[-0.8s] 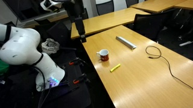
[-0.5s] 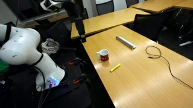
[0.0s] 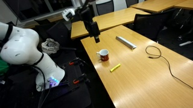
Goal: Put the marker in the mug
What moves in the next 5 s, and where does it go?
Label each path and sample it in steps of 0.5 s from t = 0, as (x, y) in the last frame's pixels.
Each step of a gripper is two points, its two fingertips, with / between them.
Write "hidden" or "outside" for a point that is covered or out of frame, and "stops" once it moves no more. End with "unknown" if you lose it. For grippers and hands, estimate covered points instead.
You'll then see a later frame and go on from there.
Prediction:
yellow marker: (115, 68) (115, 68) (115, 68) (115, 68) (115, 68) (115, 68) (115, 67) (114, 62) (113, 58) (109, 54) (105, 50)
gripper: (98, 42)/(92, 37) (112, 55)/(104, 49) (117, 61)/(110, 56) (117, 62)/(110, 57) (119, 66)/(113, 61) (121, 69)/(114, 63) (120, 68)/(117, 65) (118, 63)/(117, 62) (115, 56)/(114, 55) (108, 50)/(107, 50) (105, 48)/(103, 48)

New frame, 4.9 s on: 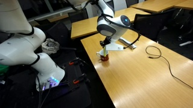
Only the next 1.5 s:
gripper: (105, 48)/(103, 48) (104, 44)/(103, 45) (102, 42)/(101, 43) (104, 45)/(102, 46)

